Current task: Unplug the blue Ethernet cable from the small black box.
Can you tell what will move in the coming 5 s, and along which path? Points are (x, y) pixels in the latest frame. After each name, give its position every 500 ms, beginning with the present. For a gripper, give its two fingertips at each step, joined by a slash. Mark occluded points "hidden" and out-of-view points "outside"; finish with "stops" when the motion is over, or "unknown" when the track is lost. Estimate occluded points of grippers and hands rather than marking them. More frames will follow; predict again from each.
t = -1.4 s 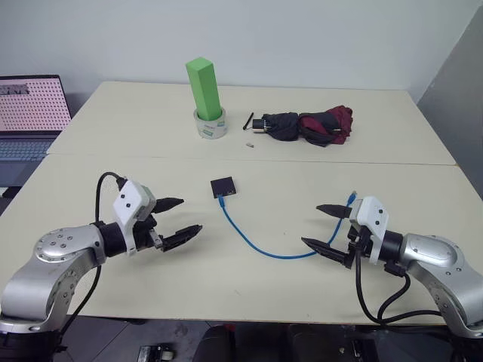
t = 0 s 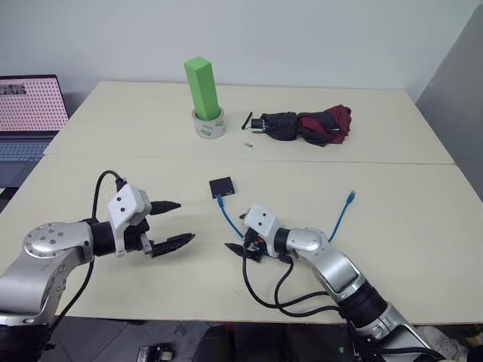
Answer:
small black box: (223, 187) (235, 194) (250, 204) (266, 213) (266, 211) (262, 205) (248, 206) (239, 206) (239, 209) (240, 217) (241, 217)
blue Ethernet cable: (287, 243) (307, 241) (332, 238) (358, 235) (359, 236) (358, 232) (345, 227) (336, 225) stops
left gripper: (181, 205)/(195, 235) (191, 210)/(203, 241) (201, 215)/(212, 247) (212, 220)/(222, 253) (215, 218)/(226, 245) (220, 209)/(231, 228) (234, 203)/(242, 219) (242, 204)/(247, 213) (243, 209)/(247, 215) (245, 218)/(247, 223) (246, 218)/(247, 224)
right gripper: (239, 216)/(224, 244) (253, 220)/(242, 240) (275, 221)/(266, 238) (297, 222)/(290, 237) (284, 217)/(279, 226) (275, 208)/(274, 214) (262, 206)/(263, 214) (253, 206)/(256, 215) (254, 204)/(255, 220) (264, 204)/(261, 229) (258, 216)/(254, 235)

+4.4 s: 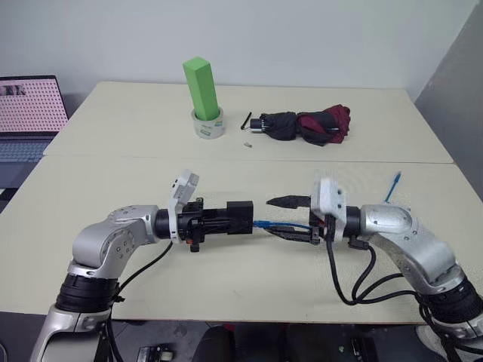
small black box: (240, 217) (241, 217) (241, 221) (241, 226) (242, 228) (243, 228) (242, 228) (238, 228) (213, 205) (187, 181) (174, 177)
blue Ethernet cable: (337, 228) (337, 228) (336, 231) (336, 235) (336, 236) (336, 236) (340, 238) (349, 240) (364, 235) (378, 231) (383, 229)
left gripper: (244, 218)/(247, 223) (246, 218)/(247, 224) (246, 222)/(247, 229) (245, 228)/(246, 235) (246, 230)/(247, 237) (247, 230)/(248, 236) (247, 230)/(247, 237) (242, 229)/(243, 237) (215, 203)/(219, 209) (188, 176)/(195, 181) (172, 171)/(183, 176)
right gripper: (266, 202)/(262, 228) (259, 213)/(255, 234) (258, 224)/(254, 236) (258, 230)/(255, 240) (257, 230)/(255, 243) (257, 231)/(256, 241) (262, 232)/(261, 239) (274, 231)/(273, 238) (273, 211)/(268, 228) (271, 191)/(263, 218) (269, 185)/(260, 214)

